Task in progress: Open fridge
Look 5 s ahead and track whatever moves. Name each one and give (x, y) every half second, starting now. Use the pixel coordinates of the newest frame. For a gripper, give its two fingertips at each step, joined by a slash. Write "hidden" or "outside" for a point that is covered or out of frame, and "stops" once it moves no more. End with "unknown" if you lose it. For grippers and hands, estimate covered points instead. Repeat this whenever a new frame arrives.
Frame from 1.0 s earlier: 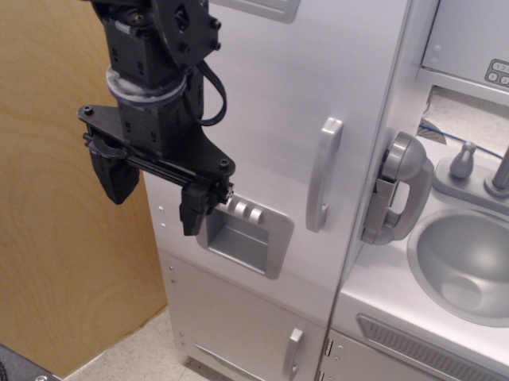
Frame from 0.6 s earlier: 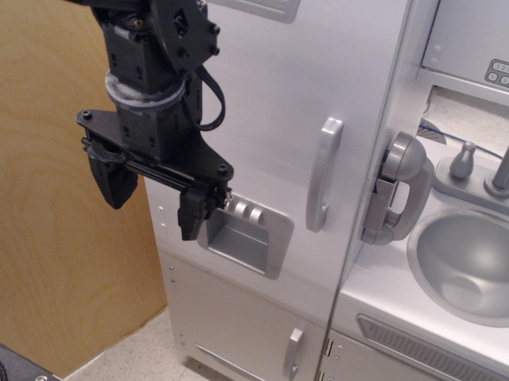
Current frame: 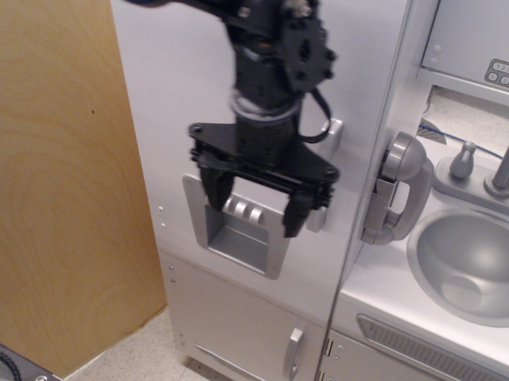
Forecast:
white fridge door with dispenser: (251, 131) (251, 131) (251, 131) (251, 131) (251, 131) (245, 139) (238, 146) (238, 146) (238, 146) (238, 146) (234, 149)
black robot gripper: (218, 210)/(289, 237) (267, 196)/(337, 216) (287, 206)/(355, 227) (296, 197)/(350, 215) (301, 187)/(333, 197) (277, 200)/(301, 209) (254, 214)/(269, 221) (245, 236)/(290, 261) (318, 279)/(390, 323) (383, 270)/(455, 313) (371, 251)/(442, 288)

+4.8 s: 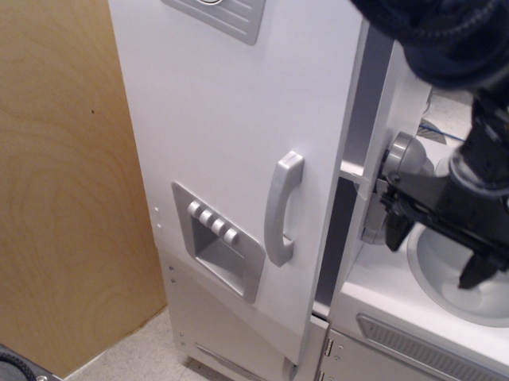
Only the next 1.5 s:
white fridge door with dispenser: (238, 146) (227, 155) (163, 176) (81, 186)
black robot gripper: (394, 251)/(464, 288) (338, 251)/(409, 287) (231, 274)/(300, 316) (145, 260)/(207, 299)

